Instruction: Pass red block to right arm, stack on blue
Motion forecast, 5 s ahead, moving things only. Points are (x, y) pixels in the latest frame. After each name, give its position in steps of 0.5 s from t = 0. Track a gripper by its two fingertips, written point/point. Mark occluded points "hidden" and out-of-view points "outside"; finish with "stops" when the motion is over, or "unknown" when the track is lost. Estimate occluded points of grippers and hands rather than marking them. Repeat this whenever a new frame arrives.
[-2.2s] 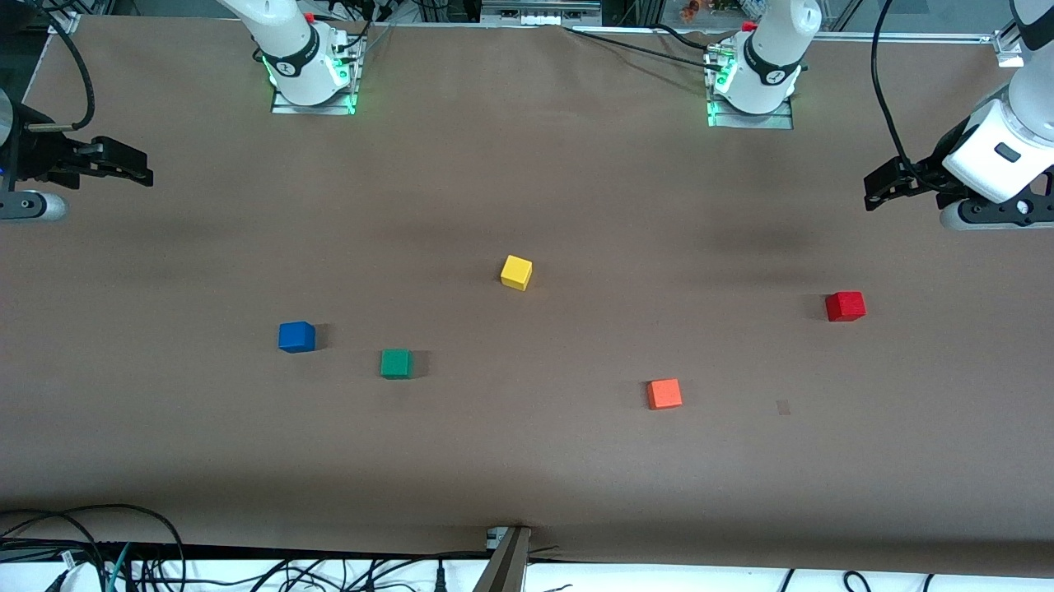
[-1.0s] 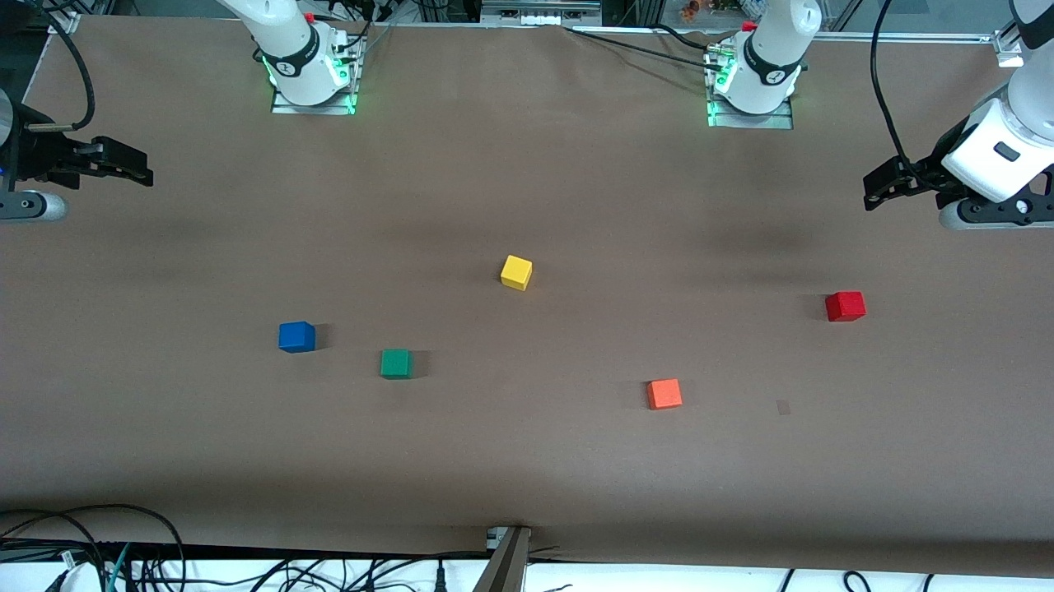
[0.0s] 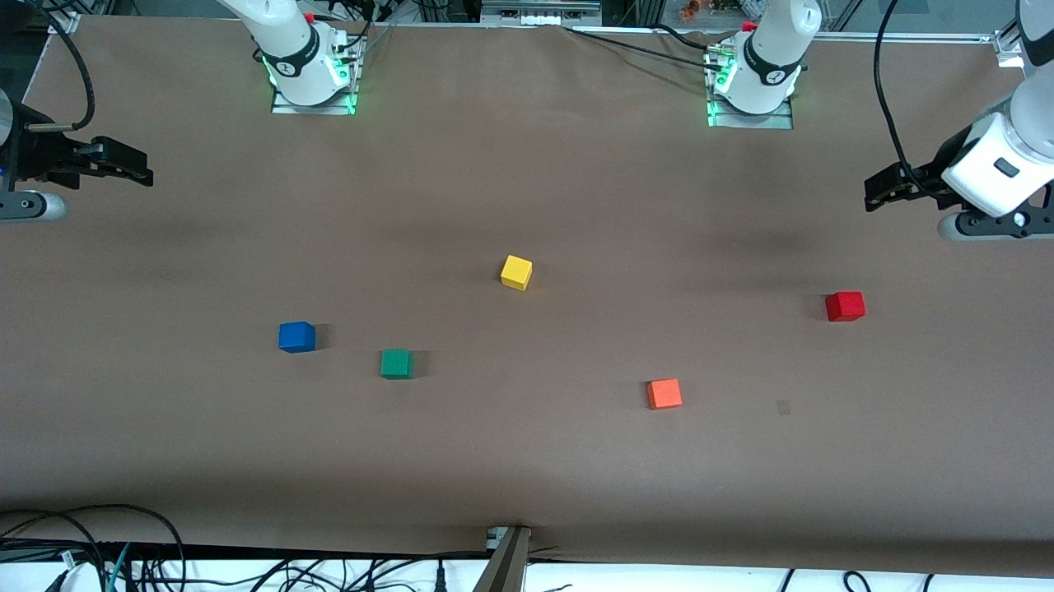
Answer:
red block: (845, 306) (845, 306) (845, 306) (845, 306) (845, 306) (845, 306) (848, 312) (828, 331) (775, 343) (721, 339) (654, 318)
robot's left gripper: (869, 204)/(935, 203) (891, 222)/(955, 218) (904, 272)/(962, 271) (850, 307)/(899, 307) (830, 307)/(874, 309) (822, 306)/(860, 308) (832, 309)/(857, 313) (813, 329)/(838, 339) (761, 335)/(781, 352) (705, 330)/(718, 353) (635, 300)/(639, 331)
robot's right gripper: (81, 182)/(148, 180) (81, 182)/(148, 180) (81, 182)/(147, 180) (80, 182)/(147, 180) (80, 182)/(147, 180) (80, 182)/(147, 180) (81, 182)/(148, 180) (91, 190)/(156, 187) (141, 203)/(197, 197) (216, 223)/(258, 213) (302, 246)/(321, 237)

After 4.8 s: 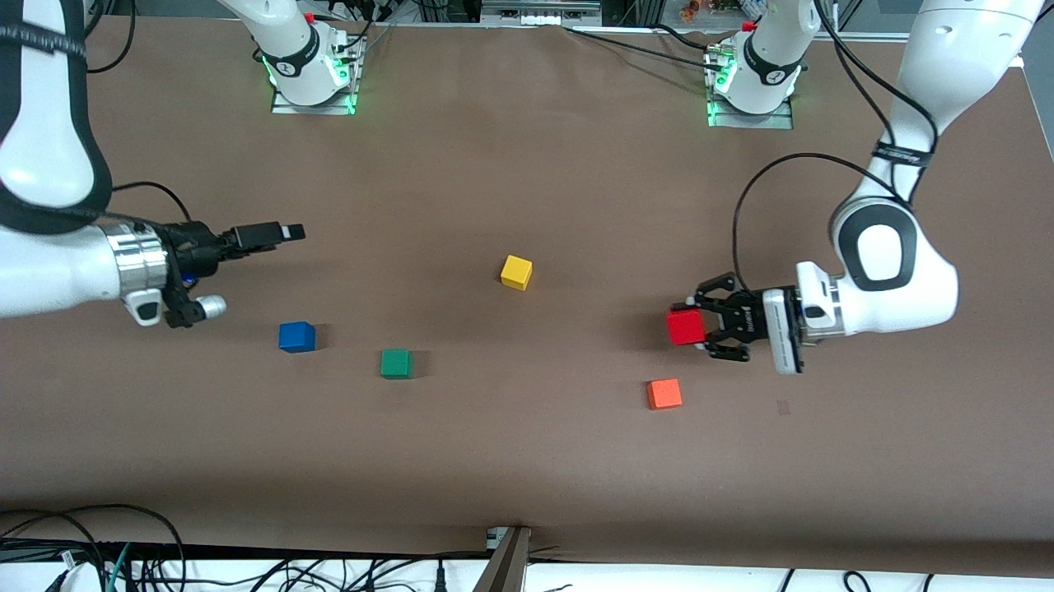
red block: (687, 326) (590, 303) (539, 291) (491, 280) (489, 280) (489, 281) (490, 284) (482, 289) (433, 307) (332, 323) (274, 336)
robot's left gripper: (671, 310)/(678, 339) (577, 287)/(579, 320) (511, 283)/(516, 316) (477, 266)/(483, 299) (475, 266)/(480, 298) (475, 269)/(481, 302) (476, 271)/(482, 304) (477, 262)/(486, 311) (526, 270)/(533, 328) (581, 280)/(587, 335) (632, 278)/(640, 329)
robot's right gripper: (275, 242)/(302, 231) (352, 254)/(357, 247) (416, 260)/(418, 256) (445, 267)/(451, 263) (465, 272)/(475, 268) (475, 277)/(484, 274) (485, 276)/(491, 274) (482, 280)/(488, 278) (430, 302)/(440, 299) (320, 318)/(342, 311) (253, 334)/(281, 326)

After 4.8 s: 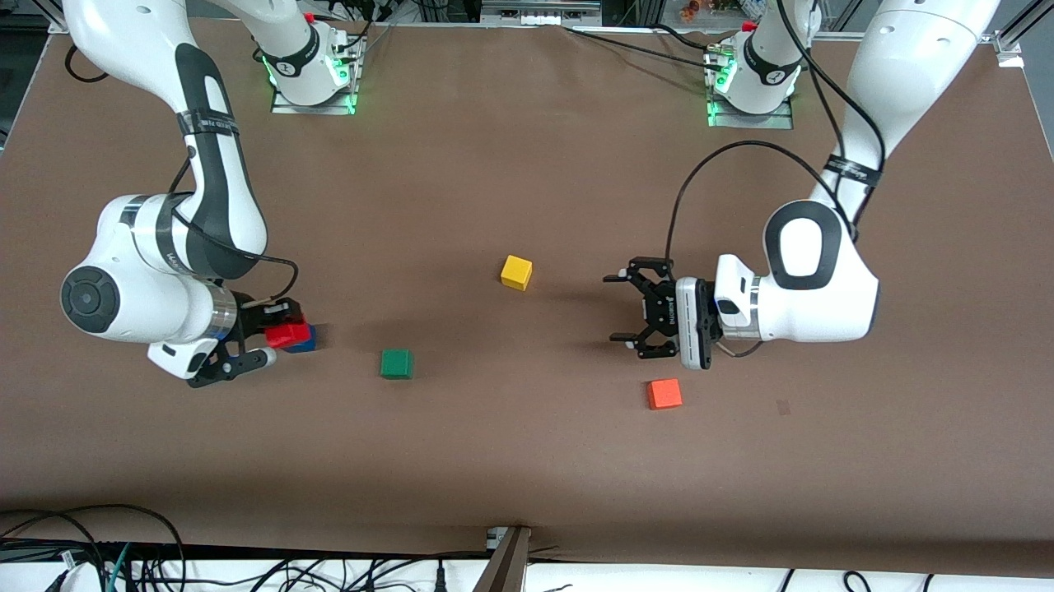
red block: (287, 331) (262, 340) (272, 334) (281, 328) stops
robot's left gripper: (605, 281)/(611, 334) (669, 281)/(682, 331) (733, 264)/(762, 309) (789, 218)/(844, 246) (857, 189)/(926, 204) (884, 189)/(953, 193) (865, 192)/(932, 195) (866, 192)/(935, 195) (875, 194)/(944, 195) stops
robot's right gripper: (273, 327)/(299, 318) (245, 339)/(274, 332) (265, 327)/(292, 322) (270, 322)/(296, 319) (269, 323)/(296, 319) (272, 323)/(299, 319) (254, 326)/(300, 320) (220, 317)/(271, 310) (172, 281)/(229, 273) (130, 241)/(191, 238) (93, 195)/(158, 190)

